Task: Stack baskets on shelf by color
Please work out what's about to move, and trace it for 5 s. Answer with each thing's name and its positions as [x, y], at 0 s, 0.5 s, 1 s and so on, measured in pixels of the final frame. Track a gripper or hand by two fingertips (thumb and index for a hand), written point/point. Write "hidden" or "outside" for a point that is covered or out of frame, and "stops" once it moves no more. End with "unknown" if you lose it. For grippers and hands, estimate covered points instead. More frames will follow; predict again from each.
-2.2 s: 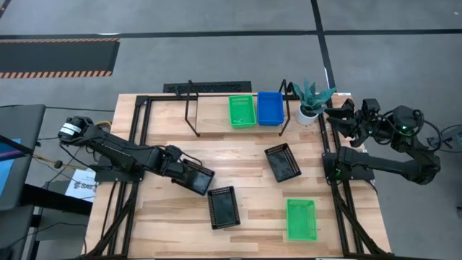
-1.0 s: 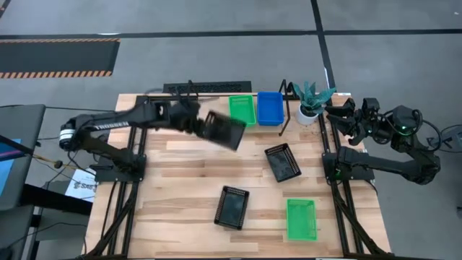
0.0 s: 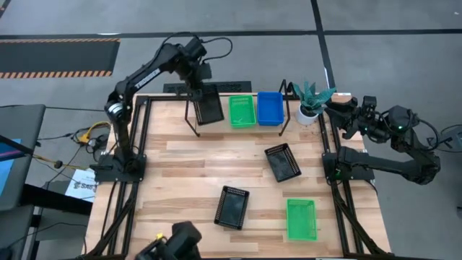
black plastic basket: [232, 207] [232, 207] [232, 207] [232, 207] [232, 207] [232, 207] [232, 207] [232, 207] [232, 207] [238, 201] [248, 152]
robot's left gripper: [203, 91]/[203, 91] [201, 91]/[201, 91] [206, 96]/[206, 96] [213, 92]/[212, 96] [223, 75]/[224, 83] [232, 109]/[233, 118] [233, 156]/[232, 166] [242, 180]/[241, 190] [235, 183]/[234, 192] [236, 182]/[236, 182] [242, 135]/[242, 135]
robot's right gripper: [325, 109]/[326, 103] [325, 107]/[326, 101] [325, 106]/[327, 101] [325, 106]/[327, 100] [323, 109]/[325, 104] [318, 118]/[320, 114] [316, 126]/[318, 120] [315, 133]/[317, 128] stops

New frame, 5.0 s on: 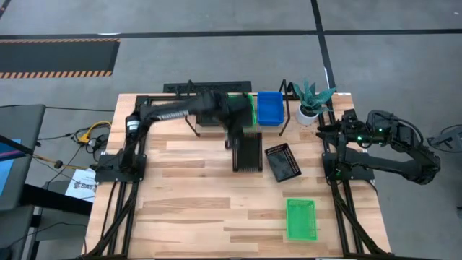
black plastic basket: [248, 152] [232, 92] [218, 91] [211, 94] [210, 100] [208, 105] stops
operator's hand: outside outside [140, 245]/[157, 237] [143, 242]/[160, 234] [147, 237]/[164, 230] [152, 232]/[168, 226] [152, 232]/[168, 226] outside outside outside outside
robot's left gripper: [242, 135]/[242, 135] [222, 78]/[222, 78] [206, 71]/[206, 71] [200, 87]/[200, 87] [204, 88]/[204, 88] [204, 89]/[204, 89] [205, 87]/[204, 90] [221, 81]/[221, 87] [250, 113]/[252, 121] [262, 125]/[267, 131] [261, 130]/[267, 134]
robot's right gripper: [315, 134]/[317, 128] [316, 130]/[318, 124] [316, 125]/[319, 120] [317, 124]/[320, 119] [317, 124]/[320, 119] [317, 123]/[320, 118] [317, 123]/[320, 118] [317, 124]/[320, 119] [317, 129]/[322, 126] stops

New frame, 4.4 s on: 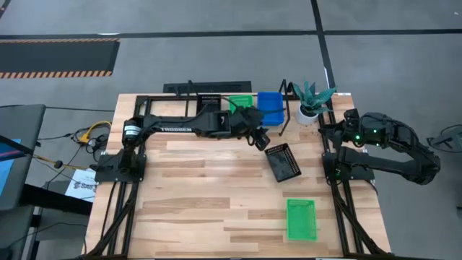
black plastic basket: [283, 162] [283, 162] [283, 162] [283, 162] [283, 162] [283, 162] [278, 166] [276, 170] [262, 156] [236, 130] [210, 104]
robot's left gripper: [263, 122]/[268, 128] [262, 130]/[267, 134] [268, 135]/[273, 139] [264, 136]/[269, 140] [267, 142]/[273, 146] [270, 141]/[276, 146] [266, 150]/[270, 155] [270, 159]/[270, 159] [267, 157]/[267, 157] [223, 108]/[223, 108] [202, 85]/[202, 85]

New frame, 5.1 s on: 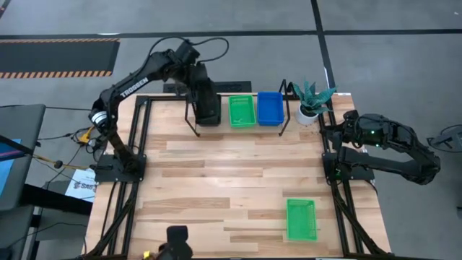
black plastic basket: [205, 99] [203, 104] [206, 106] stops
robot's left gripper: [201, 85]/[201, 85] [202, 88]/[202, 88] [205, 86]/[205, 89] [210, 78]/[210, 83] [211, 80]/[211, 81] [212, 83]/[212, 83] [245, 90]/[246, 93] [252, 129]/[254, 137] [236, 160]/[237, 169] [233, 165]/[234, 175] [233, 164]/[234, 174]
robot's right gripper: [319, 131]/[324, 127] [320, 126]/[326, 123] [321, 126]/[327, 123] [321, 126]/[327, 123] [321, 126]/[327, 123] [321, 126]/[327, 123] [319, 133]/[324, 130] [312, 163]/[315, 159] [304, 189]/[306, 185] [325, 210]/[327, 209] [301, 214]/[303, 213]

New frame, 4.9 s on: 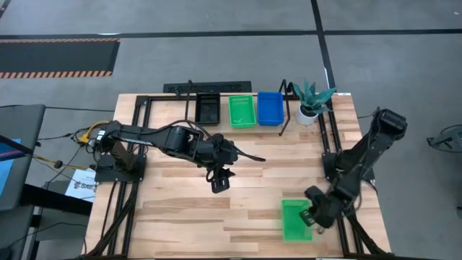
green plastic basket: [297, 220] [286, 219] [279, 219] [279, 219] [269, 203] [257, 187] [254, 184] stops
robot's left gripper: [233, 164]/[234, 174] [234, 162]/[236, 172] [238, 169]/[241, 178] [243, 167]/[246, 176] [243, 164]/[247, 173] [234, 151]/[239, 158] [233, 153]/[241, 160] [235, 162]/[242, 170] [235, 164]/[242, 171] [235, 163]/[242, 170] [239, 169]/[246, 176]
robot's right gripper: [312, 219]/[314, 218] [265, 176]/[267, 175] [286, 199]/[286, 198] [305, 249]/[305, 246] [285, 228]/[285, 226] [272, 200]/[272, 198] [290, 196]/[291, 194] stops

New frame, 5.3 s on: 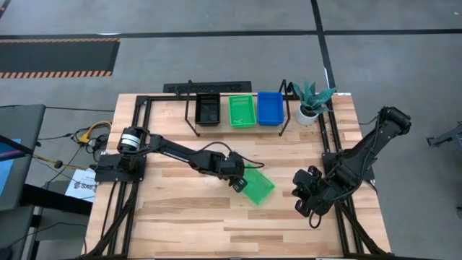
green plastic basket: [253, 183] [254, 184] [258, 172] [258, 153] [250, 131] [241, 109] [239, 99] [240, 101] [241, 104] stops
robot's left gripper: [237, 171]/[241, 176] [239, 174]/[240, 174] [246, 159]/[246, 159] [248, 135]/[248, 135] [248, 117]/[248, 117] [235, 85]/[235, 85] [234, 84]/[234, 84] [237, 88]/[237, 88] [238, 89]/[238, 89] stops
robot's right gripper: [293, 195]/[294, 193] [293, 195]/[293, 193] [294, 196]/[295, 194] [297, 200]/[298, 197] [296, 197]/[297, 195] [286, 176]/[288, 173] [281, 155]/[282, 153] [283, 139]/[284, 137] stops

